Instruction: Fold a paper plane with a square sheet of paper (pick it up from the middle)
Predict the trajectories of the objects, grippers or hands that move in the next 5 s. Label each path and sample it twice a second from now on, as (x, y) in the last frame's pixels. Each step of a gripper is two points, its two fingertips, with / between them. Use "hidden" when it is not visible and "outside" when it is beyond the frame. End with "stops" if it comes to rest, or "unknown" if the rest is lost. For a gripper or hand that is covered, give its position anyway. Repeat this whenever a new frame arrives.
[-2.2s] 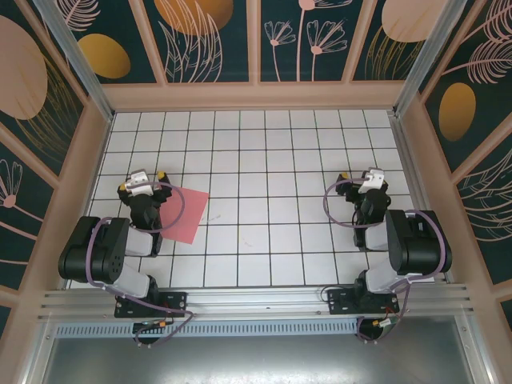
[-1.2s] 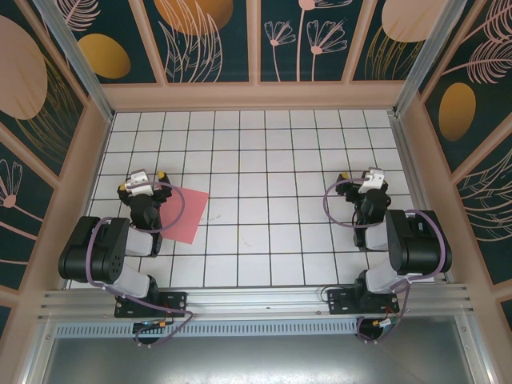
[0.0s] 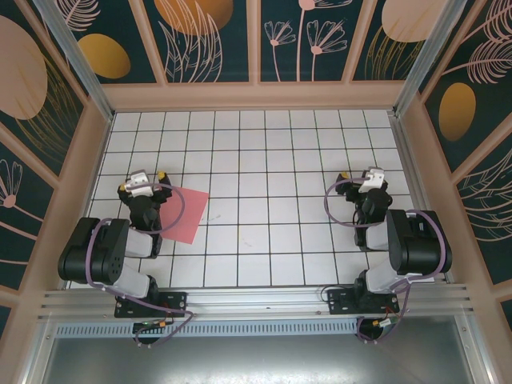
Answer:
pink square paper sheet: (175, 213) (175, 213) (175, 213) (177, 212) (189, 211) (207, 209) (222, 207) (222, 207) (223, 208) (239, 210) (257, 208)
robot's left gripper: (130, 181)/(158, 173) (116, 174)/(143, 161) (147, 188)/(167, 173) (171, 220)/(190, 204) (188, 219)/(205, 203) (213, 219)/(226, 201) (218, 207)/(233, 190) (180, 209)/(200, 191) (168, 216)/(187, 198) (174, 218)/(195, 202) (180, 214)/(203, 199)
robot's right gripper: (346, 172)/(372, 176) (346, 159)/(373, 163) (332, 176)/(352, 188) (305, 192)/(323, 203) (307, 188)/(326, 200) (302, 192)/(321, 204) (281, 192)/(299, 201) (235, 195)/(251, 199) (223, 204)/(239, 207) (243, 207)/(259, 208) (250, 200)/(266, 199)

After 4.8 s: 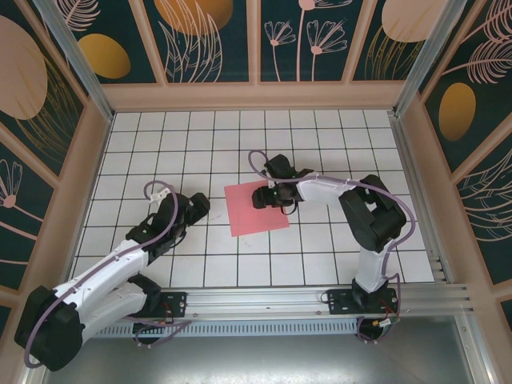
pink square paper sheet: (257, 208) (257, 208) (271, 206) stops
robot's left gripper: (180, 215)/(202, 200) (181, 212)/(204, 198) (183, 212)/(205, 199) (187, 208)/(210, 196) (191, 205)/(213, 194) (193, 205)/(215, 194) (195, 205)/(217, 195) (199, 207)/(221, 198) stops
robot's right gripper: (257, 203)/(273, 201) (245, 202)/(261, 204) (260, 200)/(276, 202) (266, 199)/(284, 202) (270, 198)/(290, 203) (271, 196)/(289, 204) (264, 193)/(291, 196) (265, 199)/(292, 201) (262, 196)/(288, 197) stops

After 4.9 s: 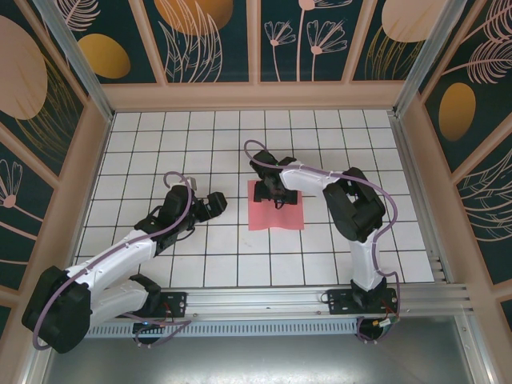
pink square paper sheet: (275, 205) (275, 205) (273, 203) (246, 186) (258, 198) (265, 201) (268, 205) (265, 202) (265, 202) (266, 200) (265, 196)
robot's left gripper: (200, 208)/(222, 199) (200, 208)/(222, 199) (200, 209)/(222, 200) (197, 205)/(218, 195) (210, 209)/(230, 200) (233, 207)/(248, 199) (245, 205)/(257, 199) (248, 208)/(260, 201) (255, 206)/(260, 202) stops
robot's right gripper: (263, 199)/(287, 200) (265, 199)/(286, 200) (268, 196)/(277, 197) (247, 179)/(254, 183) (257, 190)/(266, 195) (266, 192)/(278, 199) (271, 196)/(281, 203) (268, 194)/(276, 199) (268, 193)/(277, 198) (268, 193)/(279, 201) (266, 194)/(273, 199)

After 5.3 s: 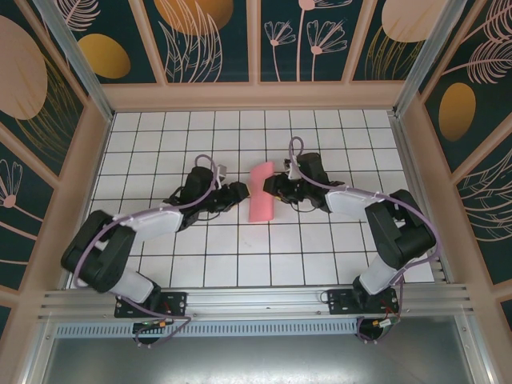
pink square paper sheet: (262, 192) (256, 192) (259, 201) stops
robot's left gripper: (242, 198)/(250, 192) (218, 195)/(229, 187) (222, 201)/(233, 194) (225, 204)/(236, 197) (225, 204)/(236, 197) (225, 204)/(236, 197) (225, 204)/(236, 197) (225, 204)/(236, 197) (225, 204)/(236, 197) (234, 205)/(237, 203) (245, 202)/(245, 201)
robot's right gripper: (262, 188)/(268, 192) (252, 189)/(260, 193) (259, 194)/(273, 200) (265, 195)/(281, 202) (266, 197)/(283, 204) stops

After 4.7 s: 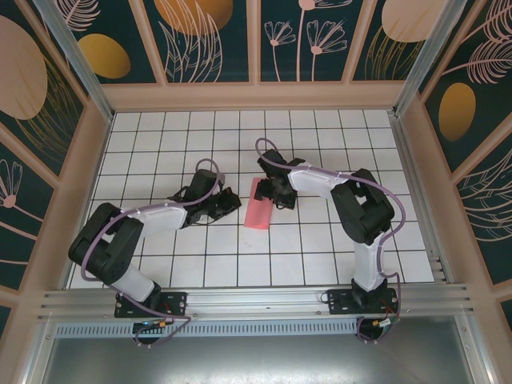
robot's left gripper: (240, 204)/(240, 204) (248, 201)/(248, 201) (237, 199)/(238, 199) (241, 202)/(242, 202) (248, 201)/(248, 201) (239, 199)/(239, 198) (231, 194)/(231, 194) (242, 197)/(242, 196) (249, 199)/(250, 198) stops

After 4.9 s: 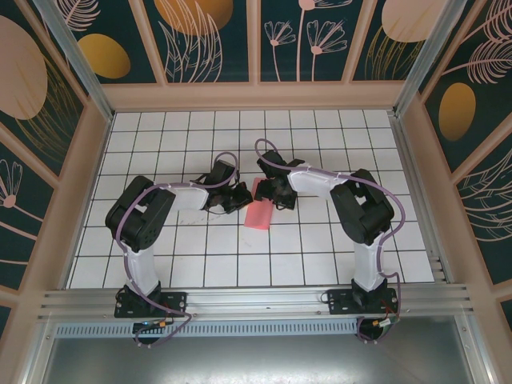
robot's right gripper: (263, 201)/(284, 206) (264, 195)/(286, 202) (271, 192)/(272, 192) (264, 201)/(264, 201) (270, 213)/(270, 213) (270, 210)/(270, 210) (270, 219)/(270, 219) (266, 215)/(266, 215) (268, 224)/(268, 224) (264, 225)/(265, 225) (265, 214)/(266, 215)

